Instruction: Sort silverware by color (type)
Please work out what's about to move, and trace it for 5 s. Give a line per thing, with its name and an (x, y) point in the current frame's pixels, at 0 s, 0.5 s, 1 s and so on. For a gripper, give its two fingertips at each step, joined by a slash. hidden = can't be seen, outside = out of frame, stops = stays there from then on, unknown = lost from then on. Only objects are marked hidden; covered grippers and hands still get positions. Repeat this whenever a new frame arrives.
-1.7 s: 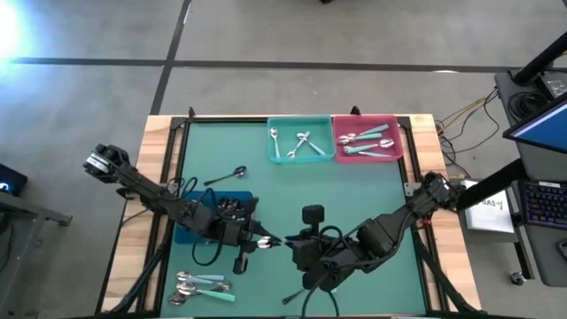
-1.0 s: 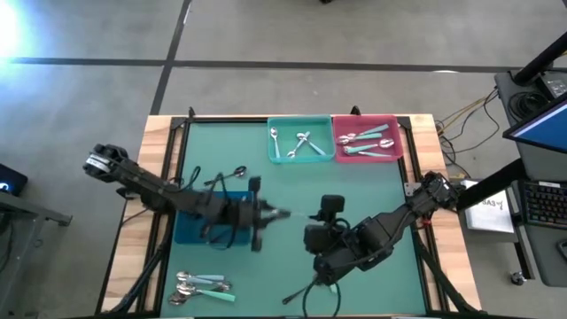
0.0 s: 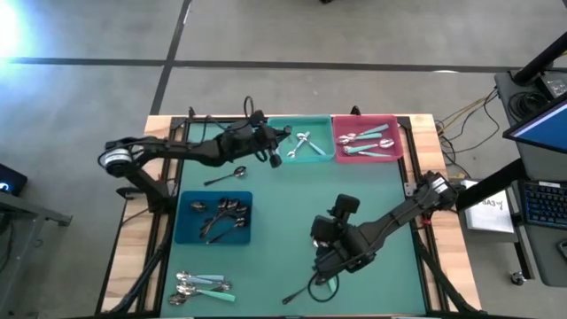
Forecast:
green-handled spoon: (325, 263) (325, 263) (325, 263) (325, 263) (325, 264) (325, 264) (325, 262) (325, 262) (326, 261) (326, 261) (320, 245)
robot's left gripper: (290, 133)/(290, 133) (283, 125)/(283, 125) (282, 131)/(282, 131) (286, 137)/(287, 139) (292, 139)/(295, 147) (297, 197)/(291, 202) (275, 226)/(266, 233) (238, 209)/(226, 219) (236, 208)/(224, 218) (247, 229)/(234, 238) (267, 227)/(260, 238)
robot's right gripper: (325, 221)/(329, 211) (333, 222)/(337, 213) (332, 224)/(337, 215) (334, 227)/(338, 219) (339, 237)/(343, 228) (332, 252)/(337, 243) (328, 266)/(333, 258) (323, 266)/(328, 258) (328, 259)/(331, 255) (331, 257)/(331, 256) (323, 245)/(324, 244)

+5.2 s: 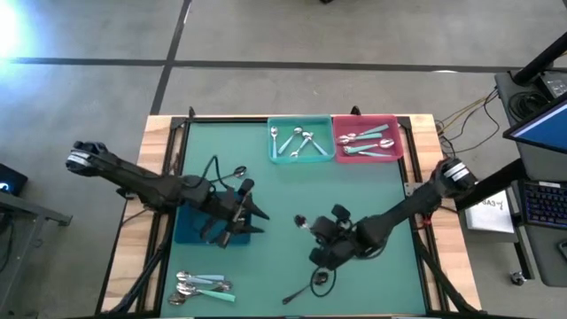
green-handled spoon: (315, 235) (302, 228) (288, 222) (278, 216) (272, 212) (277, 194) (301, 167) (339, 143) (338, 132) (341, 135) (372, 147)
robot's left gripper: (270, 219)/(266, 230) (270, 213)/(267, 224) (283, 216)/(281, 227) (289, 214)/(287, 223) (288, 214)/(288, 217) (294, 194)/(294, 197) (320, 164)/(320, 166) (342, 140)/(342, 142) (343, 127)/(344, 129) (340, 124)/(342, 128) (349, 125)/(351, 130)
robot's right gripper: (313, 232)/(314, 231) (289, 218)/(289, 217) (277, 217)/(277, 216) (275, 217)/(275, 215) (281, 220)/(282, 212) (305, 231)/(307, 220) (323, 237)/(326, 228) (331, 237)/(335, 229) (334, 234)/(338, 227) (332, 229)/(336, 222) (332, 229)/(336, 223)

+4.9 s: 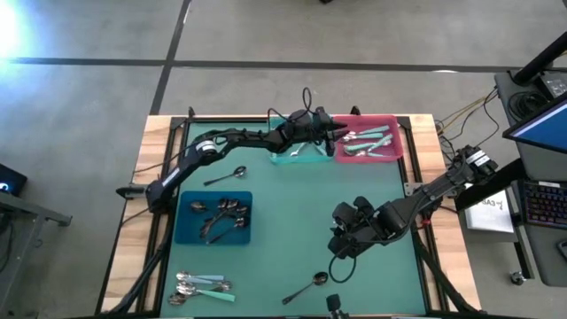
robot's left gripper: (348, 126)/(349, 130) (349, 130)/(350, 134) (330, 144)/(330, 148) (289, 169)/(290, 173) (258, 179)/(258, 185) (243, 178)/(244, 183) (225, 173)/(227, 179) stops

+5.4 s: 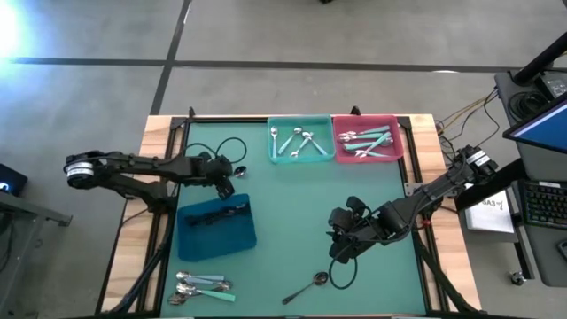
black spoon: (227, 175) (227, 175) (227, 175) (227, 175) (228, 175) (230, 175) (237, 169) (245, 168) (241, 184) (231, 208) (221, 232)
robot's left gripper: (222, 171)/(228, 180) (220, 171)/(228, 178) (221, 173)/(229, 180) (221, 177)/(229, 184) (225, 177)/(230, 183) (233, 173)/(233, 173) (239, 168)/(240, 168) (250, 161)/(250, 161) (251, 196)/(251, 196) (220, 228)/(220, 228) (211, 227)/(212, 230)

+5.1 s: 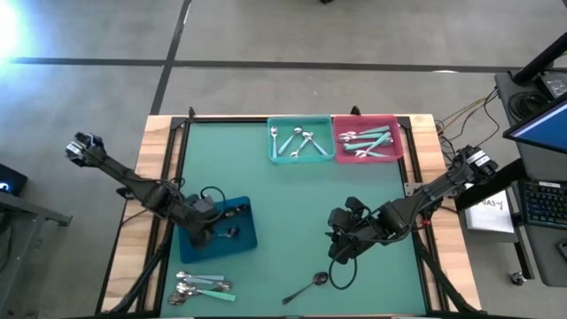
robot's left gripper: (212, 227)/(214, 232) (225, 246)/(225, 257) (215, 286)/(215, 299) (206, 287)/(206, 299) (205, 281)/(204, 293) (204, 279)/(204, 291) (206, 277)/(206, 289) (204, 289)/(203, 300) (205, 286)/(204, 296) (205, 282)/(205, 292) (207, 281)/(207, 288)

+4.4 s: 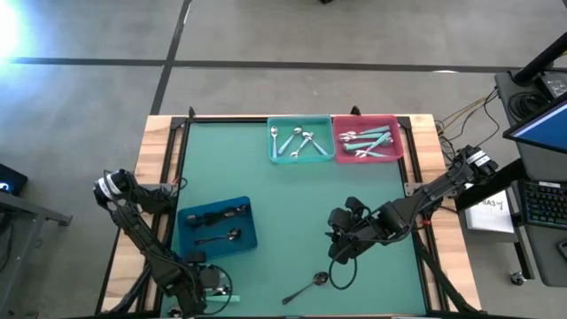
small blue-handled spoon: (209, 287) (209, 287) (212, 284) (225, 274) (243, 245) (261, 212) (271, 191) (275, 182) (279, 187) (269, 186) (254, 187)
robot's left gripper: (205, 282)/(204, 292) (207, 281)/(206, 290) (207, 283)/(207, 284) (228, 281)/(228, 283) (249, 241)/(249, 242) (271, 207)/(271, 208) (268, 184)/(268, 185) (279, 183)/(279, 184) (282, 185)/(282, 185) (281, 185)/(281, 185) (267, 187)/(268, 188)
robot's right gripper: (326, 234)/(329, 226) (326, 234)/(329, 226) (326, 234)/(329, 226) (326, 234)/(329, 226) (314, 224)/(317, 217) (312, 186)/(317, 180) (288, 185)/(289, 179) (281, 188)/(283, 182) (275, 192)/(276, 185) (276, 194)/(277, 187) (290, 196)/(291, 190)

